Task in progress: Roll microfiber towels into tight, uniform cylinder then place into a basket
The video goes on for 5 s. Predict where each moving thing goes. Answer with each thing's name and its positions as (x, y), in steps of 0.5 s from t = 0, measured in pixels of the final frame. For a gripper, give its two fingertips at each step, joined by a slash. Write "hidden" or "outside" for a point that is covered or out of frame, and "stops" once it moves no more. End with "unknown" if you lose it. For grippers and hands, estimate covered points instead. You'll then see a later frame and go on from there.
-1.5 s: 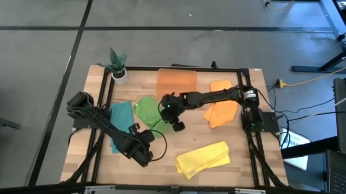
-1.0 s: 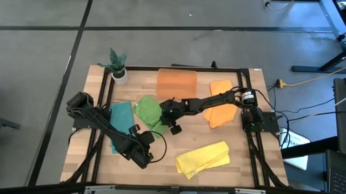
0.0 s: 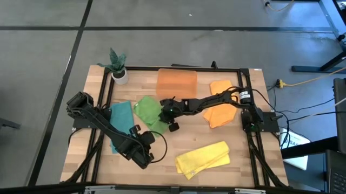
robot's left gripper: (149, 140)/(150, 142) (150, 139)/(150, 141) (154, 140)/(154, 142) (161, 135)/(162, 137) (162, 134)/(162, 137) (161, 134)/(162, 137) (160, 133)/(160, 136) (159, 133)/(159, 136) (158, 136)/(158, 136) (160, 142)/(160, 142) (163, 141)/(163, 141)
robot's right gripper: (160, 120)/(158, 116) (164, 119)/(163, 115) (179, 116)/(178, 111) (188, 118)/(188, 113) stops

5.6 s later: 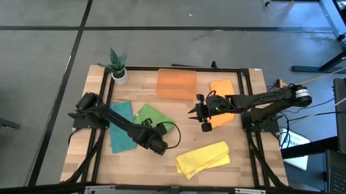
robot's left gripper: (160, 134)/(160, 134) (152, 134)/(152, 134) (151, 132)/(151, 132) (150, 130)/(152, 131) (147, 128)/(149, 130) (147, 126)/(149, 128) (147, 125)/(149, 127) (147, 128)/(148, 130) stops
robot's right gripper: (189, 118)/(188, 113) (189, 118)/(188, 113) (189, 118)/(188, 113) (189, 118)/(188, 113) (189, 118)/(188, 113) (186, 119)/(185, 115) (177, 126)/(176, 123) (169, 129)/(167, 126) (167, 125)/(165, 123) stops

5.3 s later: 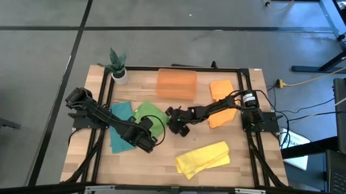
robot's left gripper: (146, 129)/(148, 130) (145, 132)/(147, 133) (144, 134)/(146, 136) (144, 135)/(146, 136) (144, 135)/(146, 136) (144, 134)/(146, 136) (144, 135)/(146, 137) (143, 137)/(144, 139) (140, 141)/(142, 142) stops
robot's right gripper: (168, 125)/(168, 125) (171, 132)/(171, 132) (165, 122)/(165, 122) (163, 116)/(163, 116) (161, 114)/(161, 113) (161, 113)/(160, 110) (159, 113)/(159, 107) (161, 124)/(159, 117) (155, 122)/(153, 116) (153, 117)/(152, 110) (153, 115)/(151, 109)

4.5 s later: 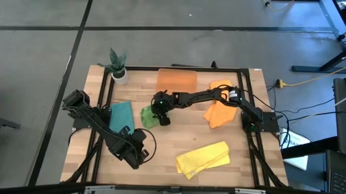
green microfiber towel: (153, 117) (154, 116) (154, 116) (154, 115) (154, 116) (156, 120) (158, 123) (159, 121) (159, 115) (159, 112) (158, 112)
robot's right gripper: (153, 117)/(152, 110) (153, 115)/(151, 109) (162, 125)/(158, 119) (165, 124)/(161, 119) (164, 124)/(161, 119) (164, 123)/(163, 123) (165, 129)/(165, 128) (162, 119)/(162, 119) (163, 111)/(163, 111) stops

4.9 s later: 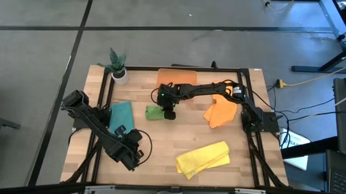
robot's right gripper: (163, 111)/(163, 108) (162, 111)/(162, 107) (161, 106)/(161, 101) (164, 113)/(162, 108) (160, 112)/(159, 106) (162, 108)/(161, 103) (156, 107)/(156, 101) (157, 112)/(155, 107) (157, 111)/(156, 106) (160, 112)/(159, 107) (161, 111)/(161, 110)

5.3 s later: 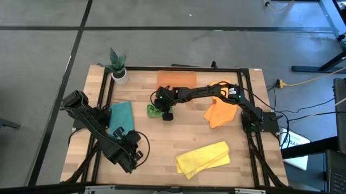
green microfiber towel: (159, 109) (157, 111) (157, 105) (167, 94) (176, 83) (182, 79) (182, 85) (181, 87) stops
robot's left gripper: (135, 140)/(136, 142) (133, 141)/(135, 143) (133, 141)/(134, 143) (131, 140)/(133, 142) (131, 138)/(133, 140) (133, 132)/(134, 134) (134, 127)/(136, 129) stops
robot's right gripper: (160, 110)/(160, 109) (156, 110)/(156, 109) (156, 102)/(156, 101) (160, 89)/(160, 89) (177, 69)/(177, 68) (178, 66)/(178, 66) (180, 78)/(180, 77) (176, 86)/(176, 85) (177, 87)/(177, 84) (175, 84)/(176, 79) (176, 96)/(176, 92)

